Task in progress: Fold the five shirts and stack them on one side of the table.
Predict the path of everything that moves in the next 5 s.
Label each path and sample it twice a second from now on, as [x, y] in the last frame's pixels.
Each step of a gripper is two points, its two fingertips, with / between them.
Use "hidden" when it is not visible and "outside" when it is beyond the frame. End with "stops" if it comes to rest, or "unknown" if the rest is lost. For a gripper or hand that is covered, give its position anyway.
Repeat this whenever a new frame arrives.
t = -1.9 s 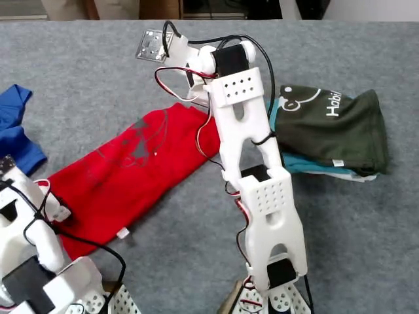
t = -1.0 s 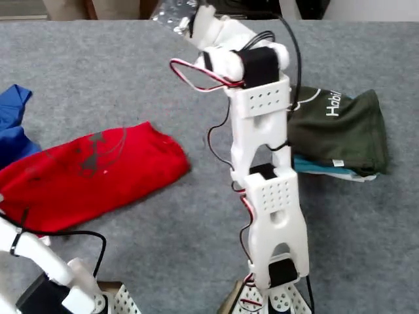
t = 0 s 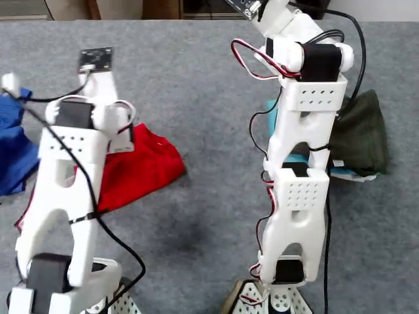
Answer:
red shirt: [107, 173] [122, 169] [126, 167] [128, 169] [128, 169] [128, 168] [128, 167] stops
left gripper: [127, 148]/[132, 144] [160, 150]/[166, 147] [164, 147]/[171, 144] [158, 131]/[179, 130] [105, 131]/[121, 127] [142, 140]/[129, 146] [148, 118]/[143, 119] [117, 121]/[111, 126] [85, 123]/[79, 132] [63, 131]/[55, 142] [41, 139]/[32, 151]
right gripper: [268, 71]/[278, 56] [266, 71]/[276, 56] [266, 71]/[276, 56] [260, 71]/[269, 56] [243, 72]/[252, 58] [242, 72]/[251, 58] [242, 72]/[251, 58] [242, 72]/[251, 58] [242, 72]/[251, 58] [225, 70]/[231, 53] [207, 68]/[211, 48]

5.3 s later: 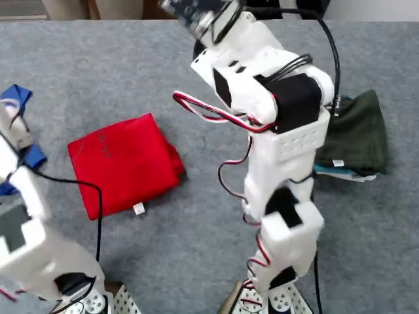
red shirt: [125, 166] [125, 166] [125, 166] [125, 165] [124, 161] [126, 158] [144, 150] [264, 102] [295, 113] [325, 125] [325, 130]
left gripper: [27, 144]/[18, 157] [28, 173]/[20, 181] [29, 202]/[21, 206] [29, 208]/[21, 211] [29, 208]/[21, 211] [29, 208]/[21, 211] [29, 208]/[21, 211] [29, 208]/[21, 211] [29, 208]/[21, 211] [29, 208]/[21, 211] outside
right gripper: [196, 67]/[199, 46] [172, 111]/[176, 97] [148, 156]/[154, 148] [145, 166]/[151, 161] [147, 164]/[151, 160] [153, 160]/[157, 156] [166, 137]/[170, 133] [266, 85]/[270, 81] [311, 100]/[315, 97] [356, 115]/[360, 113] [356, 101]/[363, 97]

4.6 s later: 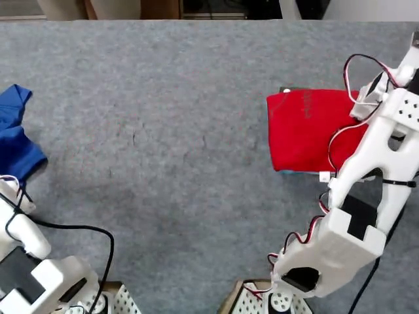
blue shirt: [13, 143] [13, 143] [13, 142] [14, 140] [39, 149] [74, 167] [89, 178] stops
left gripper: [29, 208]/[21, 211] outside outside [1, 152]/[3, 143] [59, 165]/[63, 156] [121, 186]/[130, 173] [84, 197]/[95, 178] [18, 195]/[26, 175] outside outside outside
right gripper: [357, 116]/[361, 114] [356, 97]/[363, 92] [347, 87]/[355, 81] [312, 82]/[319, 75] [283, 80]/[289, 73] [267, 83]/[274, 74] [213, 101]/[220, 91] [128, 154]/[138, 141] [109, 182]/[118, 170] [131, 152]/[136, 146] [156, 132]/[164, 124]

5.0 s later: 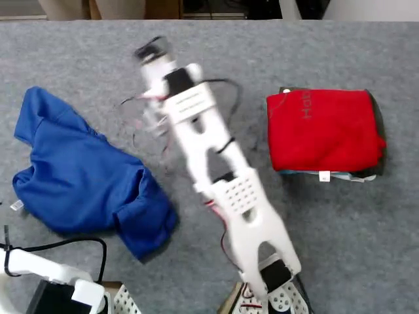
blue shirt: [88, 178] [88, 179] [114, 161] [158, 143] [159, 143] [158, 142] [157, 142] [140, 148] [76, 173] [85, 167] [112, 162]
right gripper: [156, 132]/[164, 124] [118, 194]/[126, 183] [167, 142]/[172, 137] [218, 118]/[225, 114] [136, 158]/[145, 146] [88, 179]/[97, 164] [91, 172]/[97, 162] [75, 163]/[79, 156] [12, 137]/[16, 127] [68, 95]/[74, 86] [145, 110]/[151, 104]

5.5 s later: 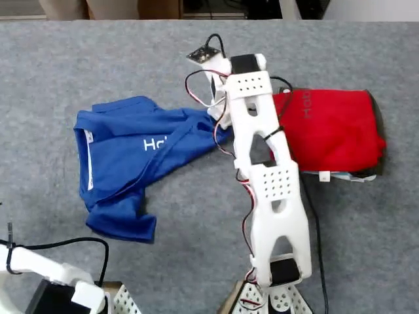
blue shirt: [139, 157] [139, 157] [139, 157] [142, 152] [137, 127] [119, 95] [68, 110] [79, 131] [119, 133] [142, 133] [144, 135]
left gripper: outside outside outside outside outside [25, 198]/[51, 184] [9, 207]/[34, 193] [2, 214]/[19, 199] [4, 210]/[25, 196] [9, 201]/[34, 187] [4, 204]/[28, 189]
right gripper: [223, 126]/[228, 122] [168, 123]/[179, 114] [141, 135]/[151, 126] [127, 129]/[134, 121] [122, 85]/[126, 79] [96, 41]/[101, 35] [18, 66]/[22, 56] [57, 66]/[62, 59] [151, 75]/[155, 69] [206, 89]/[212, 82] [162, 105]/[173, 94]

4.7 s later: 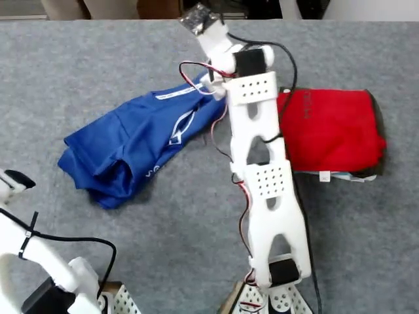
blue shirt: [144, 135] [144, 135] [145, 135] [147, 136] [150, 138] [152, 139] [152, 139] [154, 139] [159, 139] stops
left gripper: [10, 199]/[35, 184] [2, 207]/[22, 193] [1, 212]/[14, 198] [7, 205]/[25, 191] [12, 198]/[35, 184] [27, 199]/[43, 181] [24, 205]/[28, 191] stops
right gripper: [213, 94]/[221, 85] [141, 119]/[152, 108] [129, 159]/[140, 148] [164, 145]/[173, 136] [199, 130]/[205, 125] [199, 106]/[207, 97] [130, 144]/[132, 130] [152, 148]/[154, 141] [167, 133]/[168, 126] [175, 124]/[177, 117] [169, 120]/[170, 109]

